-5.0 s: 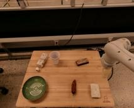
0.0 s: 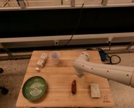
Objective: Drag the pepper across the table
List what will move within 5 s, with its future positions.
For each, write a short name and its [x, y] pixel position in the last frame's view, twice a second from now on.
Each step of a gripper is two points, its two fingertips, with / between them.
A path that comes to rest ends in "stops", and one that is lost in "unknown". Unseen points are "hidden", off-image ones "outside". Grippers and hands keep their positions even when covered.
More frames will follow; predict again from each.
robot's right gripper: [81, 84]/[76, 70] [79, 84]/[75, 71] [78, 84]/[74, 71] [77, 84]/[73, 71] [77, 84]/[73, 72] [77, 85]/[72, 72] [76, 85]/[72, 73] [76, 85]/[71, 73] [76, 85]/[71, 73] [76, 86]/[70, 74] [76, 85]/[69, 73]

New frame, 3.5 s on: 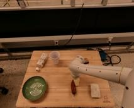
dark red pepper: [73, 87] [74, 88] [74, 88] [74, 87] [74, 87] [73, 87] [73, 87] [73, 87] [76, 86] [77, 85] [78, 84]
robot's right gripper: [76, 85]/[71, 73] [76, 85]/[71, 73] [76, 86]/[70, 74] [76, 85]/[69, 73] [76, 86]/[67, 75] [77, 89]/[66, 80] [75, 88]/[67, 83] [73, 86]/[71, 85] [77, 83]/[76, 83] [78, 82]/[78, 82] [80, 81]/[79, 80]

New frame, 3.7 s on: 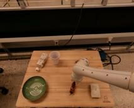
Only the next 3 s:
dark red pepper: [73, 87] [76, 86] [78, 84] [80, 83] [82, 82] [84, 81] [85, 80]
robot's right gripper: [74, 84]/[74, 84] [77, 83]/[76, 82] [78, 82]/[78, 81] [81, 81]/[81, 80] [83, 79]/[82, 79] [85, 78]/[84, 78] [87, 78]/[86, 77]

